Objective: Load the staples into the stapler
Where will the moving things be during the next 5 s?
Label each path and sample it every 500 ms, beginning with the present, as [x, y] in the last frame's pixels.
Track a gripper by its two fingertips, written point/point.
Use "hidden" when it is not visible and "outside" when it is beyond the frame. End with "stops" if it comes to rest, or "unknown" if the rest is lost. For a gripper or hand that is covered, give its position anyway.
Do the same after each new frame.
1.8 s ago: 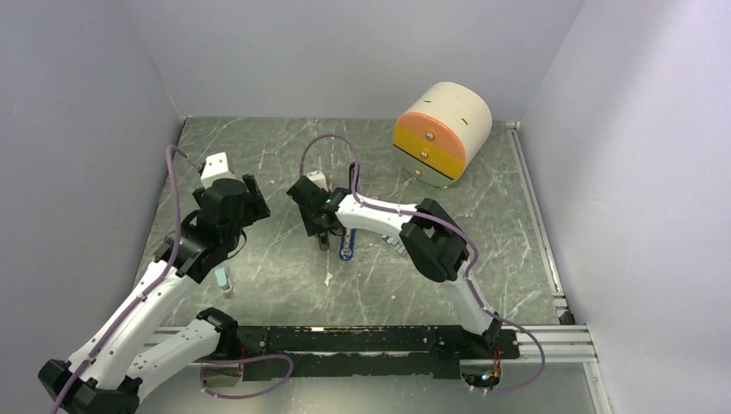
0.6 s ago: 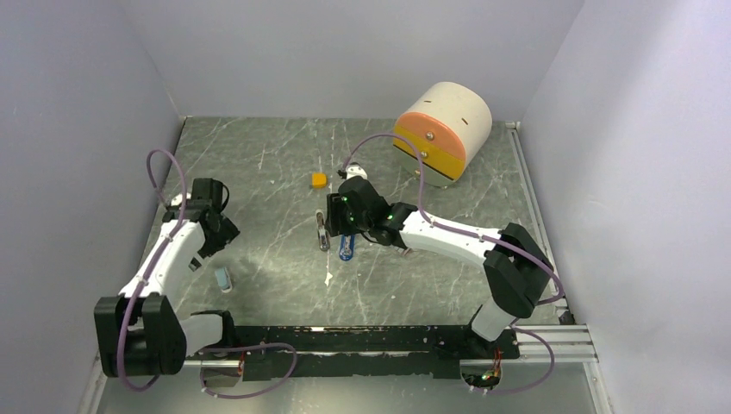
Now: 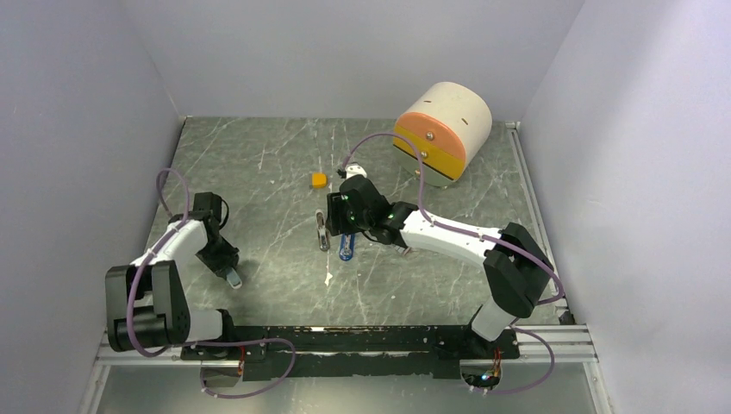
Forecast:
light blue mini stapler: [231, 276] [270, 257] [291, 252] hidden hidden hidden hidden hidden hidden [303, 239] [305, 239]
robot's left gripper: [228, 274]/[233, 270] [267, 255]/[274, 251] [286, 250]/[299, 245] [276, 225]/[293, 218] [257, 236]/[268, 229] [257, 245]/[268, 237] [263, 256]/[276, 248] [266, 256]/[277, 249] [267, 257]/[278, 250] [290, 258]/[302, 252] [305, 255]/[308, 254]
robot's right gripper: [327, 224]/[341, 221] [329, 226]/[343, 223] [331, 229]/[345, 226] [325, 238]/[339, 235] [295, 256]/[308, 253] [288, 259]/[297, 256] [289, 253]/[299, 250] [288, 253]/[300, 249] [293, 254]/[299, 252] [304, 243]/[310, 243] [305, 243]/[311, 244]

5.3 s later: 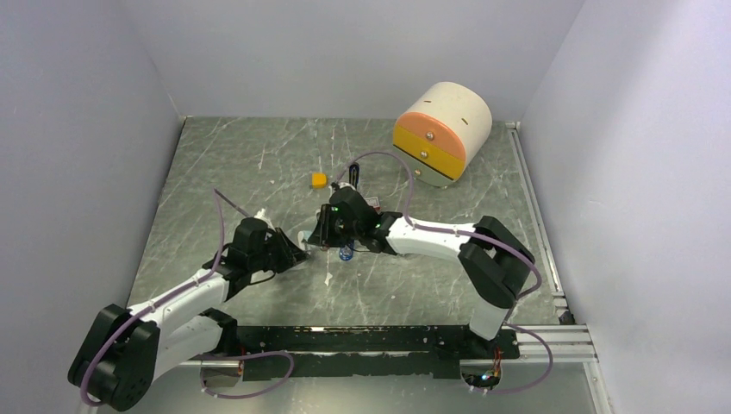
robot's left gripper: [307, 257]/[308, 256] [311, 258]/[313, 257] [315, 256]/[316, 256] [316, 254]/[317, 253] [312, 251]/[315, 250] [271, 233]/[285, 227] [237, 217]/[254, 208] [239, 218]/[257, 210] [245, 220]/[263, 212] [256, 216]/[275, 210] [278, 204]/[296, 201]
robot's right gripper: [310, 240]/[316, 240] [318, 230]/[323, 230] [317, 212]/[326, 212] [309, 228]/[326, 228] [310, 230]/[317, 230] [302, 229]/[310, 228] [299, 235]/[306, 233] [296, 235]/[307, 232] [296, 235]/[309, 231] [324, 218]/[338, 216] [399, 221]/[406, 222]

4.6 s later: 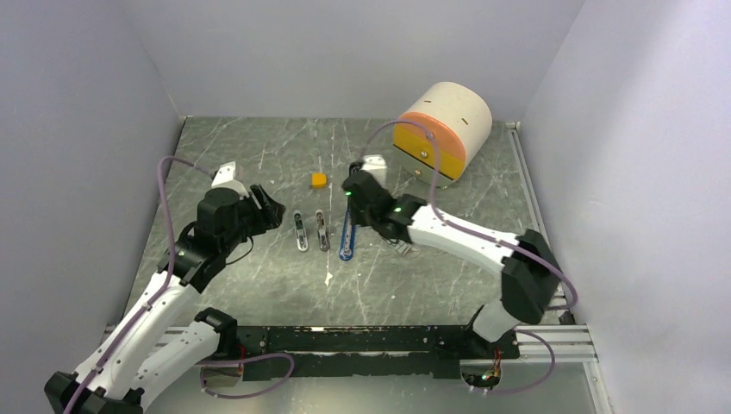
robot's left gripper: [265, 211]/[283, 206] [279, 203]/[297, 201] stops
robot's right gripper: [354, 211]/[366, 210] [397, 223]/[407, 224] [404, 230]/[408, 230] [401, 239]/[405, 239] [399, 233]/[408, 232] [390, 239]/[397, 238] [385, 240]/[390, 239] [383, 241]/[392, 238] [382, 241]/[391, 239] [382, 242]/[389, 240] [382, 240]/[384, 240]

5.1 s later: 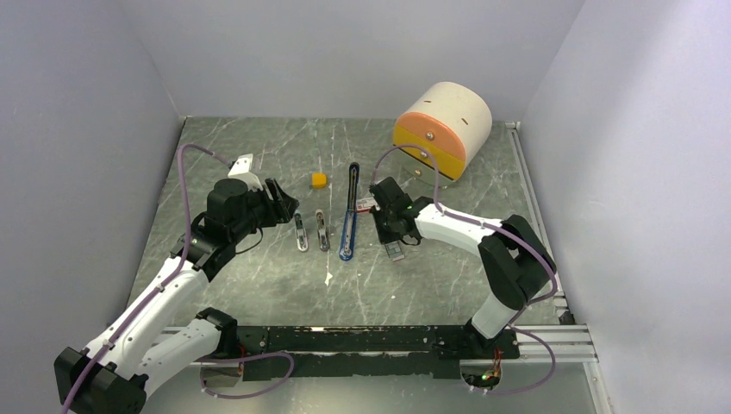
small silver staple strip: hidden [370, 258] [359, 278] [360, 283] [360, 284] hidden hidden hidden hidden hidden hidden
robot's left gripper: [279, 203]/[297, 201] [279, 203]/[297, 201] [279, 203]/[296, 201] [279, 203]/[296, 201] [274, 205]/[293, 203] [266, 209]/[284, 206] [264, 209]/[283, 206] [265, 210]/[283, 206] [265, 210]/[283, 206] [264, 211]/[283, 207] [255, 209]/[274, 206]
robot's right gripper: [380, 239]/[382, 239] [365, 254]/[366, 253] [353, 282]/[355, 281] [354, 280]/[362, 276] [350, 275]/[369, 271] [353, 280]/[371, 278] [365, 286]/[376, 284] [363, 285]/[372, 282] [363, 282]/[368, 281] [365, 276]/[368, 275] [348, 233]/[351, 233]

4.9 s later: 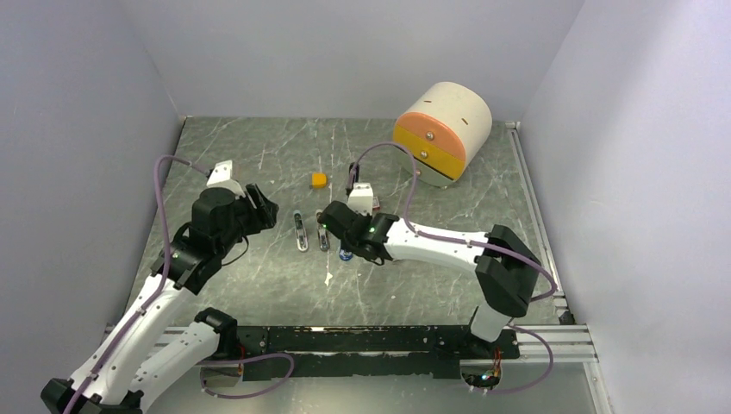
robot's right gripper: [350, 237]/[353, 237] [346, 225]/[349, 225] [347, 220]/[351, 221] [349, 220]/[352, 220] [349, 222]/[352, 222] [347, 224]/[353, 224] [351, 218]/[361, 219] [390, 236]/[400, 237] [379, 245]/[391, 245] [373, 257]/[385, 257] [380, 253]/[389, 253]

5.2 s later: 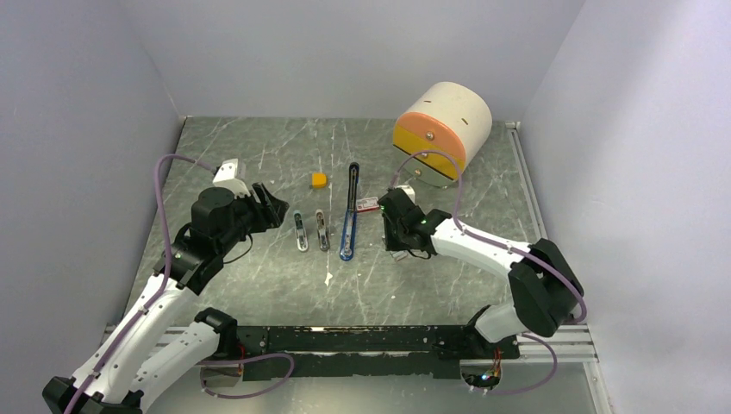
robot's right gripper: [388, 244]/[393, 244] [394, 247]/[403, 245] [395, 248]/[402, 245] [394, 245]/[401, 243] [394, 243]/[398, 242] [395, 242]/[400, 241] [384, 247]/[388, 246] [364, 278]/[368, 275] [358, 272]/[371, 265] [359, 268]/[374, 265] [362, 272]/[375, 270]

